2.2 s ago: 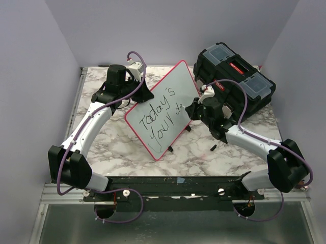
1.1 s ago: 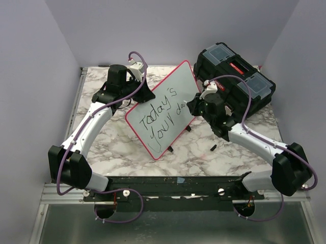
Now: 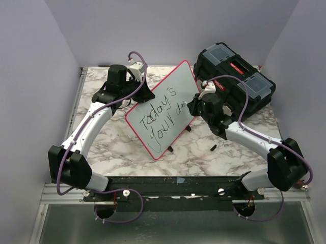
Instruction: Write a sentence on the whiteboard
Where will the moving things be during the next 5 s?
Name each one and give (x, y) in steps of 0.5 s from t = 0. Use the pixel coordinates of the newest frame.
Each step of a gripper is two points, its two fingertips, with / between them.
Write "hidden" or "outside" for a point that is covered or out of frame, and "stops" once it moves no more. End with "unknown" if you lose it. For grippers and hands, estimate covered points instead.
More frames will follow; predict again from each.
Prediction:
white marker pen: (193, 106) (194, 108) (195, 108) (195, 108) (195, 108) (195, 109) (197, 115) (197, 117) (196, 114) (204, 108) (208, 110)
robot's right gripper: (188, 104)/(189, 104) (189, 106)/(190, 106) (190, 104)/(191, 104) (189, 99)/(190, 99) (188, 99)/(189, 99) (191, 106)/(191, 106) (193, 115)/(194, 115) (192, 116)/(193, 116) (190, 113)/(190, 113) (201, 105)/(202, 105) (205, 106)/(206, 106)

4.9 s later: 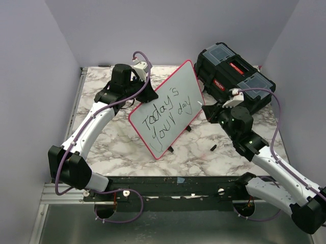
red-framed whiteboard: (168, 110) (164, 110) (162, 109) (160, 108) (160, 107) (159, 109) (160, 115) (161, 120) stops
white marker pen: (208, 109) (209, 111) (209, 113) (208, 114) (207, 115) (207, 116) stops
robot's left gripper: (157, 96)/(158, 96) (153, 98)/(154, 99) (151, 100)/(152, 100) (147, 98)/(148, 98) (144, 98)/(145, 98) (141, 103)/(144, 103) (140, 110)/(142, 110) (139, 116)/(142, 116) (138, 121)/(145, 121) (134, 123)/(146, 125) (131, 117)/(144, 119)
robot's right gripper: (204, 106)/(205, 106) (206, 108)/(207, 108) (205, 109)/(206, 109) (204, 111)/(205, 111) (203, 112)/(204, 112) stops

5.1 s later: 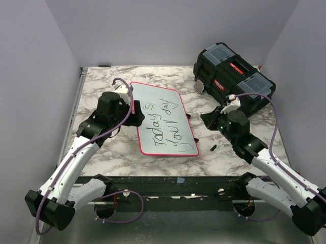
white marker pen: (206, 118) (212, 102) (222, 92) (232, 87) (241, 82) (241, 84) (240, 85) (238, 87) (236, 90) (229, 93) (221, 98)
robot's left gripper: (130, 114)/(143, 116) (134, 109)/(147, 113) (169, 121)/(179, 130) (204, 132)/(212, 141) (211, 139)/(218, 147) (212, 143)/(217, 150) (214, 147)/(215, 148) (211, 148)/(212, 149) (213, 140)/(214, 141) (202, 134)/(202, 135) (179, 132)/(180, 133)
robot's right gripper: (203, 115)/(203, 115) (210, 98)/(210, 98) (220, 86)/(221, 86) (234, 73)/(235, 74) (239, 76)/(240, 76) (238, 79)/(239, 79) (238, 79)/(239, 79) (236, 82)/(237, 82) (235, 84)/(236, 84) (226, 87)/(227, 87) (218, 93)/(219, 93)

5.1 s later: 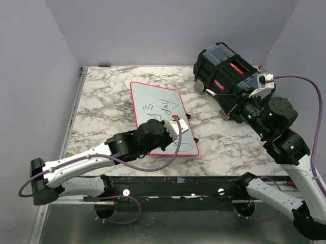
white marker pen: (220, 100) (199, 108) (189, 116) (182, 121) (177, 124) (174, 126) (172, 127) (169, 130) (166, 133) (163, 137) (161, 143)
robot's left gripper: (175, 133)/(175, 134) (165, 129)/(166, 130) (153, 129)/(154, 131) (153, 131)/(154, 132) (154, 132)/(155, 133) (153, 132)/(154, 133) (154, 132)/(154, 133) (154, 135)/(155, 136) (154, 138)/(155, 139) (153, 141)/(153, 142) (153, 147)/(154, 149)
robot's right gripper: (216, 95)/(217, 95) (195, 107)/(195, 106) (183, 116)/(184, 116) (176, 121)/(176, 121) (171, 125)/(172, 125) (170, 127)/(170, 126) (168, 128)/(168, 128) (165, 131)/(165, 130) (161, 135)/(161, 134) (159, 138)/(159, 138) (158, 145)/(158, 144)

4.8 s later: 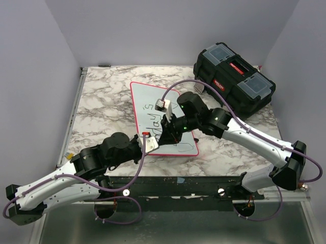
white marker pen: (162, 141) (160, 147) (161, 152) (161, 144) (170, 130) (195, 122) (216, 128) (221, 130) (219, 136) (218, 142) (218, 142)
black marker cap: hidden hidden (155, 158) (150, 149) (157, 131) (187, 118) (209, 124) (212, 126) (216, 129) (220, 132) (220, 132)
robot's left gripper: (153, 146)/(154, 147) (153, 152)/(153, 154) (155, 159)/(155, 161) (156, 138)/(161, 157) (146, 125)/(158, 146) (133, 116)/(150, 132) (127, 114)/(146, 128) (124, 113)/(144, 126) (122, 113)/(142, 124) (115, 111)/(137, 120) (102, 110)/(126, 114)
robot's right gripper: (158, 143)/(158, 143) (157, 149)/(157, 148) (159, 156)/(158, 155) (155, 148)/(155, 147) (162, 131)/(162, 130) (190, 121)/(191, 120) (212, 125)/(213, 125) (216, 127)/(217, 127) (213, 122)/(227, 128) (216, 103)/(230, 109) (227, 89)/(241, 94)

